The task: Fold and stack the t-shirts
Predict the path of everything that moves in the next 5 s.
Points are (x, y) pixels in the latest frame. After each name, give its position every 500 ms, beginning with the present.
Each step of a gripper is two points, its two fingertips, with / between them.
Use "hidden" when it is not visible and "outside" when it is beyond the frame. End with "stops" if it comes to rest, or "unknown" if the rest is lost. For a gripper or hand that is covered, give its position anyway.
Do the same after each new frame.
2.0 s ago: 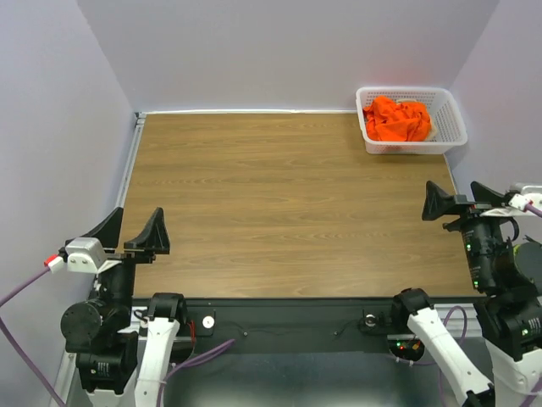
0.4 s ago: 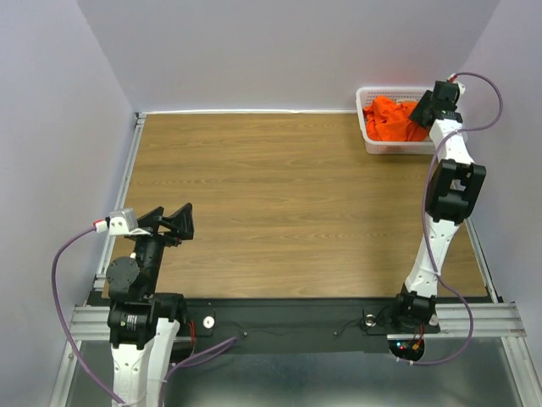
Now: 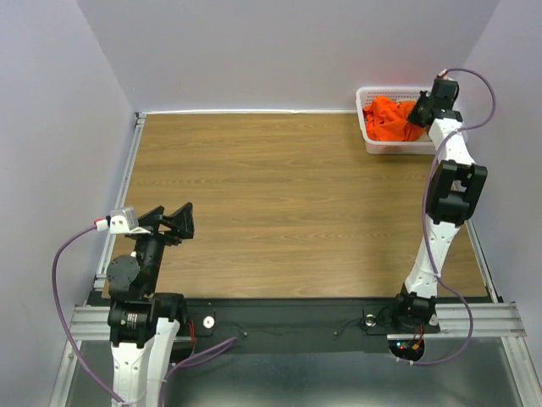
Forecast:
orange t-shirt: (395, 120) (378, 81) (290, 145) (302, 195) (318, 227) (318, 227) (318, 227) (317, 227) (315, 225) (297, 219) (284, 213)
robot's left gripper: (163, 205)/(189, 201) (162, 205)/(188, 201) (160, 206)/(186, 202) (180, 203)/(204, 199) (246, 210)/(267, 212) (287, 229)/(301, 235) (288, 235)/(301, 238) (295, 238)/(300, 238) (300, 211)/(300, 211) (272, 164)/(272, 164) (256, 139)/(256, 139)
robot's right gripper: (408, 116)/(408, 116) (362, 43)/(362, 43) (320, 65)/(320, 65) (354, 152)/(379, 158) (361, 180)/(387, 188) (352, 208)/(374, 215) (351, 214)/(372, 221) (349, 220)/(368, 226) (338, 245)/(348, 249) (328, 247)/(336, 249) (281, 265)/(293, 261)

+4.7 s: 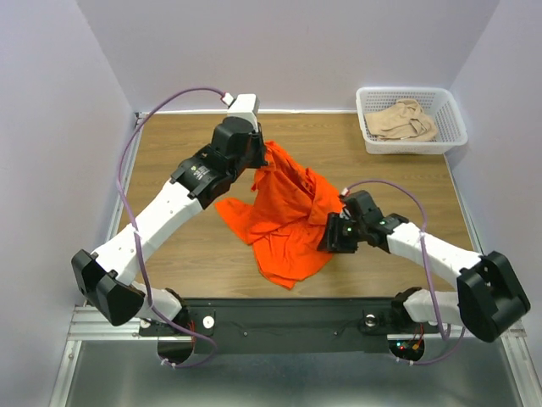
orange t-shirt: (285, 217) (284, 211) (282, 205) (280, 198) (280, 198) (282, 194) (290, 156) (276, 108) (265, 135) (273, 152) (276, 118)
robot's left gripper: (265, 148)/(265, 148) (248, 139)/(248, 139) (212, 142)/(212, 142) (210, 159)/(210, 159) (209, 159)/(209, 159) (207, 159)/(207, 159) (200, 100)/(200, 100) (161, 34)/(161, 34) (135, 29)/(135, 29) (185, 80)/(185, 80) (183, 42)/(183, 42)
robot's right gripper: (317, 249)/(327, 251) (273, 269)/(283, 266) (338, 214)/(341, 215) (300, 217)/(314, 217) (290, 259)/(301, 256) (283, 254)/(284, 254) (348, 148)/(348, 148) (404, 71)/(404, 71) (403, 66)/(403, 66) (357, 99)/(357, 99) (372, 62)/(372, 62)

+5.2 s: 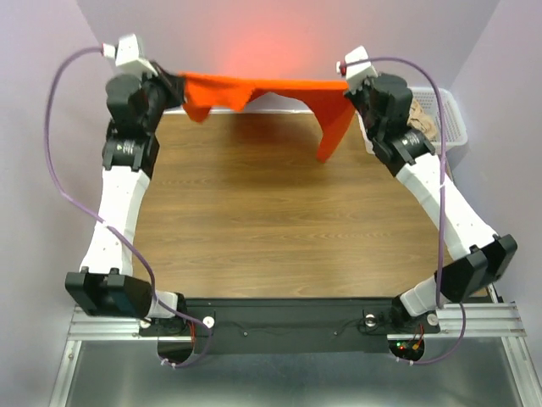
orange t-shirt: (275, 98) (262, 164) (260, 180) (262, 188) (263, 191) (263, 191) (261, 184) (260, 180) stops
robot's left gripper: (183, 76)/(183, 76) (188, 207)/(188, 207) (176, 207)/(176, 207) (177, 208)/(177, 208) (186, 206)/(186, 206) stops
robot's right gripper: (373, 86)/(373, 86) (337, 190)/(337, 190) (320, 235)/(332, 231) (344, 215)/(356, 218) (338, 238)/(350, 244) (331, 240)/(335, 242) (339, 215)/(339, 215) (341, 202)/(352, 203) (346, 211)/(356, 217) (340, 199)/(350, 208) (341, 203)/(351, 212)

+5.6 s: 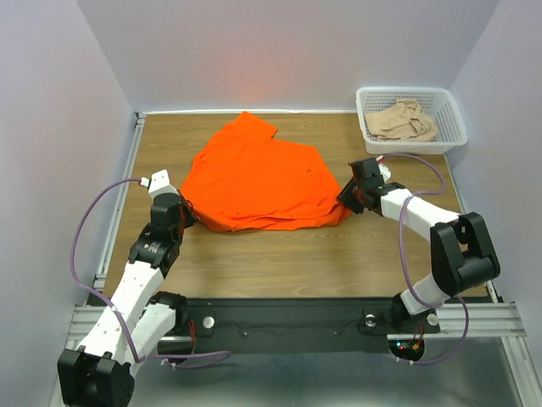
orange t-shirt: (259, 180) (259, 180) (259, 180) (260, 172) (264, 141) (258, 104) (240, 96) (254, 129) (252, 124) (250, 119) (263, 171)
robot's left gripper: (187, 207)/(187, 207) (187, 206)/(187, 206) (187, 207)/(187, 207) (187, 207)/(187, 207) (181, 182)/(181, 182) (126, 58)/(126, 58) (79, 36)/(79, 36) (118, 31)/(118, 31) (136, 28)/(136, 28) (157, 121)/(157, 121) (185, 213)/(185, 213)
robot's right gripper: (340, 198)/(347, 203) (340, 194)/(347, 199) (339, 196)/(346, 201) (342, 200)/(343, 201) (354, 158)/(354, 158) (395, 44)/(395, 44) (416, 17)/(416, 17) (395, 23)/(395, 23) (379, 27)/(379, 27) (363, 96)/(363, 96) (359, 204)/(359, 204)

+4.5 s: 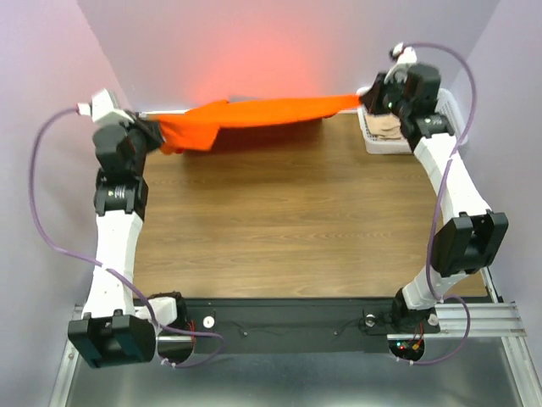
orange t-shirt: (250, 119) (263, 171) (264, 178) (262, 171) stops
robot's left gripper: (157, 122)/(157, 122) (185, 213)/(185, 213) (184, 219)/(184, 219) (182, 212)/(182, 212) (181, 192)/(181, 192) (191, 185)/(191, 185) (183, 169)/(203, 164) (167, 217)/(185, 205) (177, 223)/(192, 210) (179, 222)/(193, 210) (181, 224)/(190, 216)
robot's right gripper: (363, 97)/(363, 97) (359, 205)/(359, 205) (362, 219)/(362, 219) (357, 182)/(357, 182) (353, 179)/(353, 179) (353, 184)/(355, 185) (355, 173)/(368, 178) (350, 200)/(363, 207) (346, 202)/(358, 209) (345, 199)/(356, 207) (346, 198)/(354, 204)

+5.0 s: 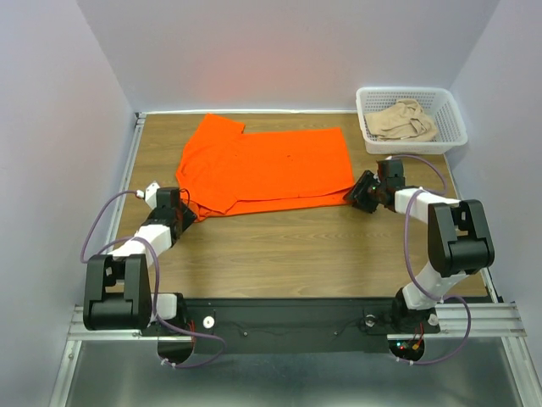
orange t-shirt: (262, 170) (265, 172) (269, 174) (274, 177) stops
robot's left gripper: (181, 224)/(190, 216) (184, 218)/(184, 218) (179, 214)/(179, 214) (176, 220)/(181, 216) (167, 214)/(181, 202) (189, 211)/(191, 209) (186, 219)/(187, 219) stops
robot's right gripper: (346, 198)/(354, 204) (354, 202)/(354, 202) (365, 205)/(365, 205) (370, 215)/(370, 216) (360, 193)/(372, 197) (263, 205)/(269, 201) (223, 218)/(228, 212) (225, 219)/(228, 214) (229, 207)/(229, 207) (243, 179)/(246, 176) (243, 184)/(254, 174)

